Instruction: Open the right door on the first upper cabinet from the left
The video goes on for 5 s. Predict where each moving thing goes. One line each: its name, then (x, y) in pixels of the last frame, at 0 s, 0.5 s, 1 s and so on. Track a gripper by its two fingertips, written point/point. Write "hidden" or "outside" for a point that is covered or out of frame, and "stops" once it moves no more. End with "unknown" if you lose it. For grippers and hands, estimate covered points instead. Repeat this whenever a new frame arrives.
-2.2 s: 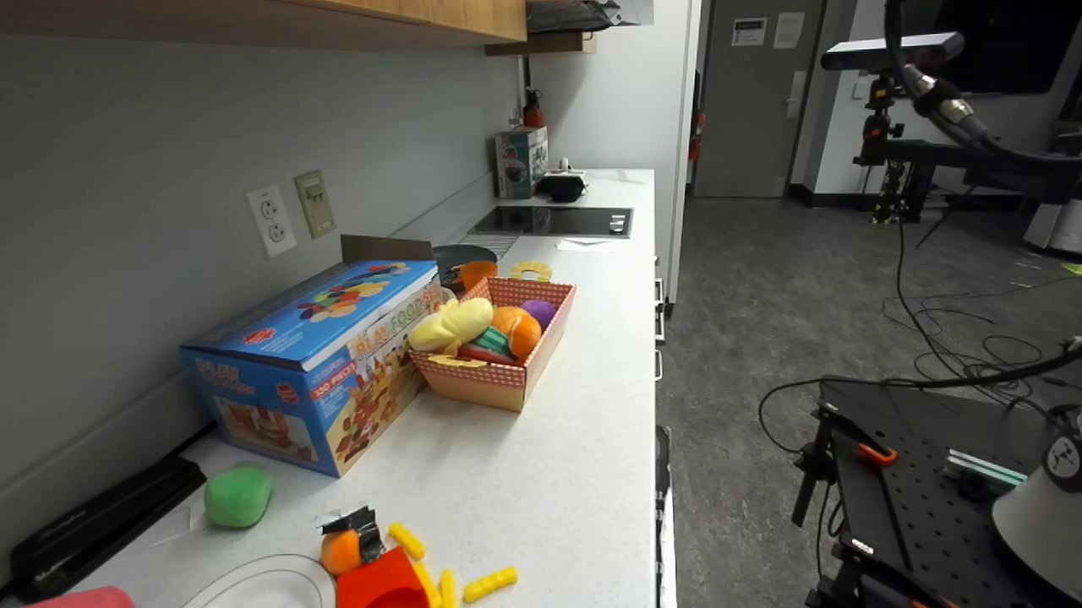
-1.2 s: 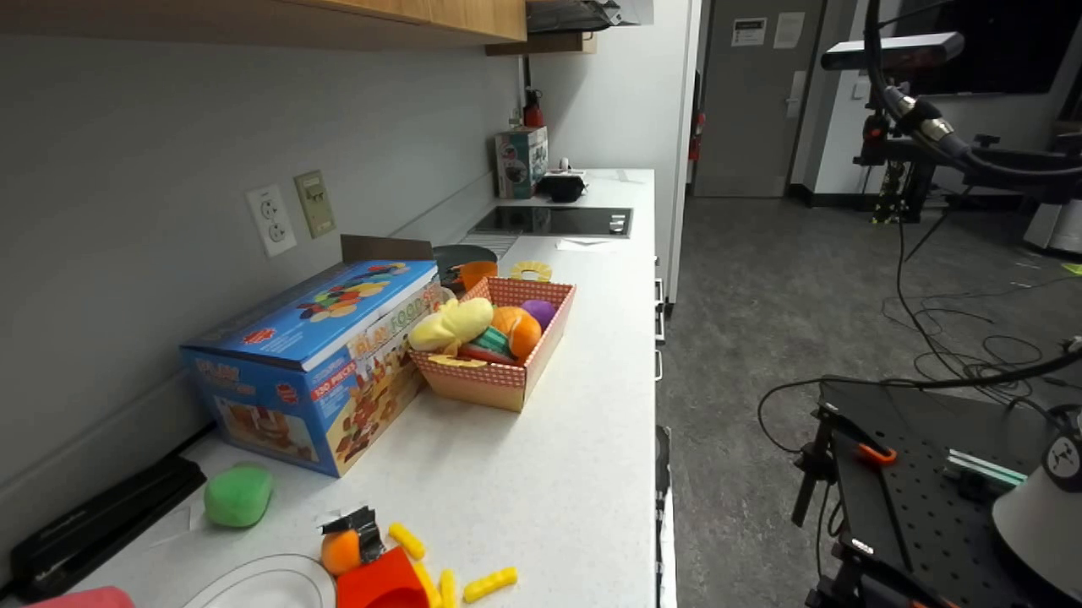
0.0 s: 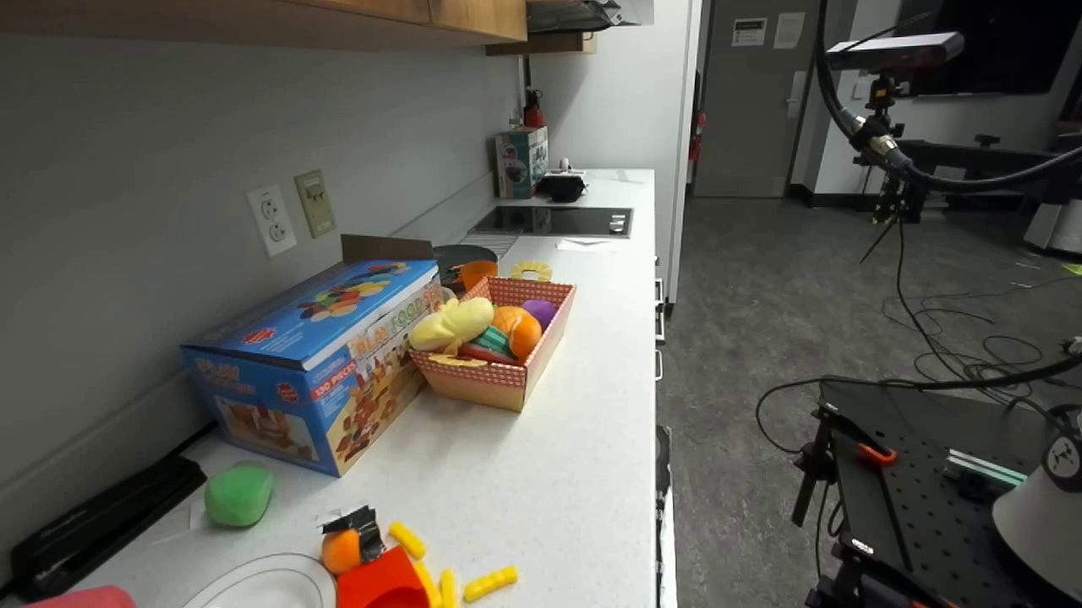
wooden cabinet door: (482, 17) (490, 17) (499, 17) (516, 17) (532, 16) (543, 14) (553, 13) (563, 13) (567, 13) stops

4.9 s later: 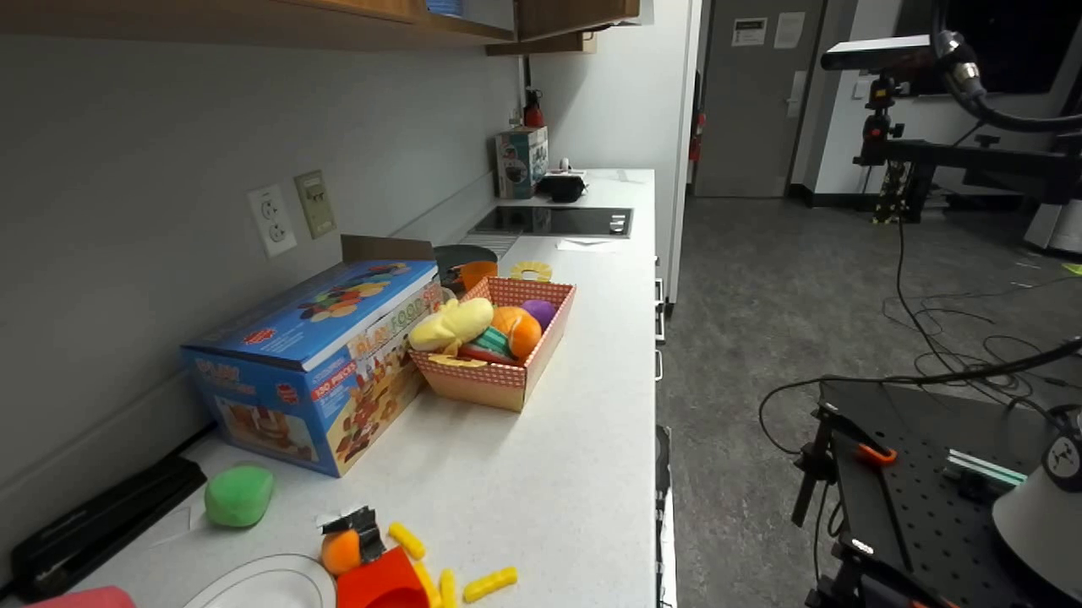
wooden cabinet door: (573, 13) (571, 13) (571, 13) (571, 13) (571, 13) (571, 13) (571, 13) (571, 13) (574, 13) (602, 15) (631, 16)
black robot gripper: outside (641, 9)/(699, 31) (654, 36)/(707, 55) (678, 51)/(724, 63) outside outside outside outside outside outside outside

